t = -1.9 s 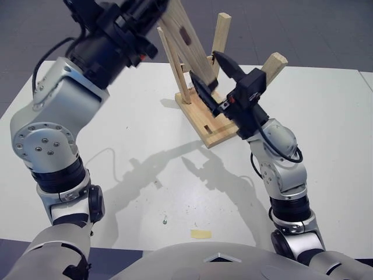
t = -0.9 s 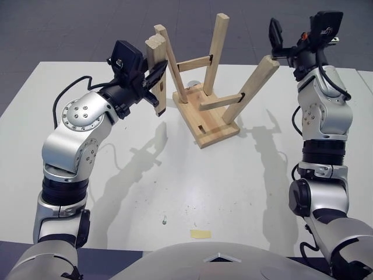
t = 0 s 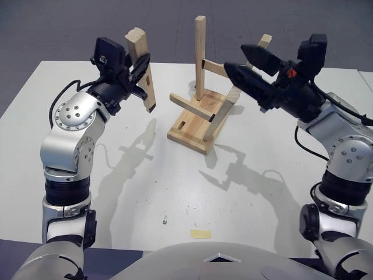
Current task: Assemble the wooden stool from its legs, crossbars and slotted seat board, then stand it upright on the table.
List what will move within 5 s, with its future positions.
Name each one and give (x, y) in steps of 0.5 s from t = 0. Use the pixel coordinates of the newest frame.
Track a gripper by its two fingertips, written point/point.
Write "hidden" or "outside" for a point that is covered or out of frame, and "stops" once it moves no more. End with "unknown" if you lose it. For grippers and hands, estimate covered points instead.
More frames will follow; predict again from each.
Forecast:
wooden stool leg: (143, 70) (129, 60) (143, 74) (152, 80) (157, 88) (156, 88) (156, 89) (161, 90) (167, 90) (173, 94) (181, 101)
wooden stool frame with slotted seat: (209, 97) (209, 97) (209, 97) (209, 97) (207, 97) (203, 97) (200, 96) (205, 97) (210, 99) (217, 103) (226, 111)
left gripper: (150, 54)/(133, 52) (131, 41)/(114, 40) (140, 53)/(123, 54) (147, 58)/(132, 60) (156, 66)/(140, 67) (156, 68)/(140, 69) (156, 69)/(140, 71) (163, 71)/(148, 71) (170, 73)/(155, 71) (178, 77)/(163, 74) (187, 86)/(172, 83)
right gripper: (224, 64)/(241, 46) (211, 107)/(223, 88) (212, 100)/(221, 87) (210, 101)/(219, 87) (207, 100)/(217, 87) (202, 101)/(212, 87) (198, 101)/(207, 87) (211, 73)/(224, 67) (224, 44)/(241, 46) (225, 44)/(242, 45) (205, 85)/(219, 71)

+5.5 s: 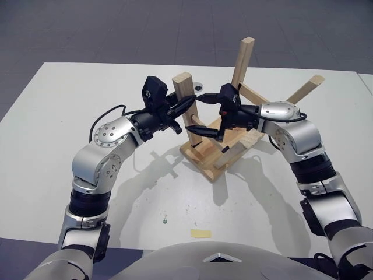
wooden stool leg: (189, 109) (188, 108) (187, 108) (186, 108) (186, 108) (187, 111) (190, 116) (191, 116) (198, 116) (188, 116) (178, 115)
wooden stool frame with slotted seat: (234, 120) (233, 119) (233, 119) (232, 119) (232, 119) (233, 120) (236, 122) (237, 122) (244, 122) (235, 124) (226, 127)
left gripper: (196, 96)/(181, 91) (215, 71)/(191, 59) (233, 46)/(202, 27) (246, 36)/(209, 11) (241, 67)/(208, 42) outside (223, 41)/(189, 31) (227, 35)/(189, 26) (226, 32)/(187, 23) (180, 14)/(136, 10) (144, 4)/(97, 3)
right gripper: (185, 127)/(196, 98) outside outside outside (267, 0)/(286, 0) (260, 0)/(276, 0) (251, 0)/(261, 0) (252, 0)/(263, 0) outside outside (260, 82)/(286, 75)

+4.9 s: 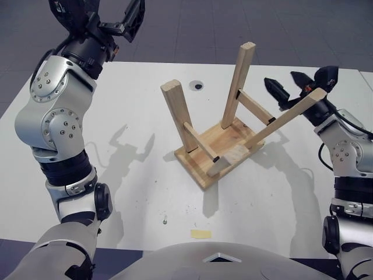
wooden stool leg: (180, 116) (171, 112) (171, 110) (177, 100) (185, 89) (178, 88) (171, 87) stops
wooden stool frame with slotted seat: (227, 126) (220, 129) (221, 127) (225, 122) (230, 116) (221, 114) (212, 112) (212, 112) (212, 112) (210, 113) (208, 113)
left gripper: (143, 0)/(96, 0) (145, 21)/(103, 16) (168, 57)/(133, 42) (176, 56)/(141, 40) (179, 46)/(142, 30) (178, 48)/(142, 33) (178, 49)/(142, 36) (125, 142)/(99, 125) (173, 151)/(155, 127) (175, 151)/(161, 131) (177, 150)/(166, 135)
right gripper: (265, 78)/(291, 72) (244, 96)/(265, 86) (237, 78)/(261, 71) outside outside outside (258, 1)/(279, 15) (290, 114)/(316, 103) (230, 149)/(240, 126) (227, 150)/(234, 131) (224, 150)/(229, 136)

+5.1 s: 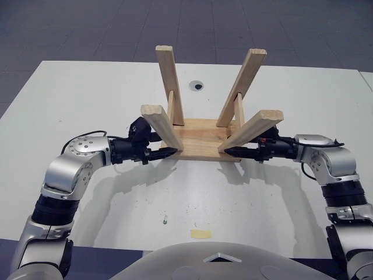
wooden stool leg: (171, 85) (173, 97) (185, 99) (197, 104) (198, 105) (193, 109) (188, 115) (182, 120) (178, 116) (173, 109) (168, 102)
wooden stool frame with slotted seat: (207, 113) (210, 117) (215, 108) (223, 105) (223, 104) (219, 108) (215, 113) (211, 119) (207, 105) (203, 87) (199, 69)
left gripper: (178, 150)/(167, 135) (172, 136)/(164, 129) (159, 113)/(150, 108) (162, 121)/(146, 107) (162, 113)/(144, 101) (167, 122)/(150, 109) (173, 137)/(159, 120) (178, 151)/(168, 132) (167, 124)/(158, 110) (152, 87)/(144, 79) (136, 50)/(130, 49)
right gripper: (224, 150)/(228, 137) (230, 130)/(230, 127) (230, 113)/(238, 112) (263, 124)/(270, 122) (239, 147)/(260, 128) (232, 152)/(253, 131) (232, 153)/(250, 133) (233, 153)/(246, 136) (237, 129)/(245, 120) (242, 98)/(244, 99) (246, 67)/(243, 79)

